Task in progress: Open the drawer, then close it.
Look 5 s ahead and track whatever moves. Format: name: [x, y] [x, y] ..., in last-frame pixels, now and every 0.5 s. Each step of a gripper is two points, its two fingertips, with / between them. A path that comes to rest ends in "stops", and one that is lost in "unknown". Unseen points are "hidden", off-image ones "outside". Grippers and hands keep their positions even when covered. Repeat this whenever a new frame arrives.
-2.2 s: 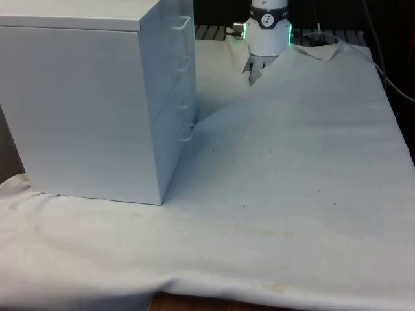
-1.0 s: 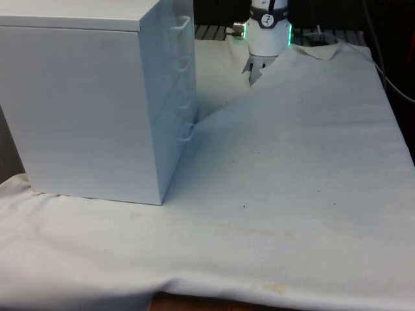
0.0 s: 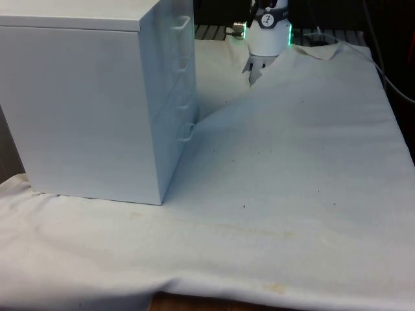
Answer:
white drawer with handle: [117, 32] [117, 32] [117, 32] [117, 32] [123, 33] [129, 33] [137, 33] [149, 33] [165, 35] [182, 36] [196, 38]
black robot gripper: [198, 8]/[248, 27] [185, 12]/[233, 36] [178, 18]/[225, 44] [180, 25]/[218, 47] [188, 29]/[205, 42] [195, 31]/[200, 39] [202, 29]/[207, 37] [213, 28]/[219, 35] [230, 30]/[235, 38] [247, 33]/[252, 41] [260, 35]/[267, 44]

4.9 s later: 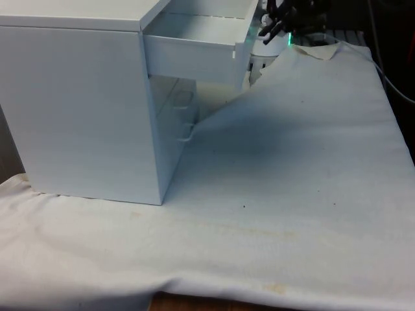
white drawer with handle: [195, 38] [198, 38] [201, 39] [204, 40] [204, 46] [205, 52] stops
black robot gripper: [260, 35]/[265, 43] [261, 33]/[274, 47] [262, 31]/[282, 51] [263, 29]/[290, 54] [278, 20]/[315, 59] [286, 24]/[324, 64] [283, 33]/[320, 70] [271, 42]/[309, 77] [274, 48]/[311, 82] [278, 55]/[311, 87] [282, 64]/[302, 83]

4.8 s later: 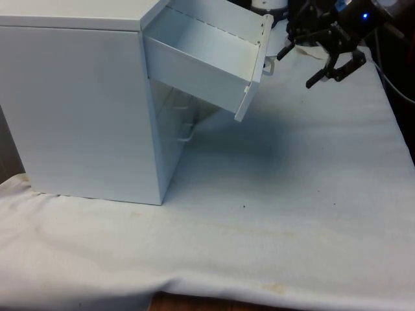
white drawer with handle: [205, 52] [205, 52] [205, 52] [204, 51] [199, 48] [189, 44] [172, 40] [156, 36] [133, 33] [116, 32] [116, 32]
black robot gripper: [278, 58]/[308, 87] [289, 73]/[292, 78] [271, 64]/[274, 69] [267, 56]/[269, 61] [260, 46]/[263, 51] [249, 35]/[252, 41] [231, 28]/[234, 33] [214, 24]/[217, 29] [191, 21]/[195, 27] [174, 17]/[177, 22] [181, 17]/[184, 22]

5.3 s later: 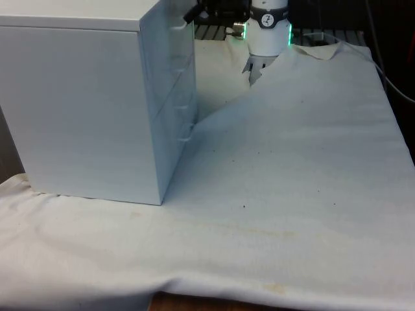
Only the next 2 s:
black robot gripper: [185, 18]/[188, 23] [204, 22]/[208, 27] [225, 31]/[229, 35] [243, 43]/[247, 47] [257, 51]/[261, 55]

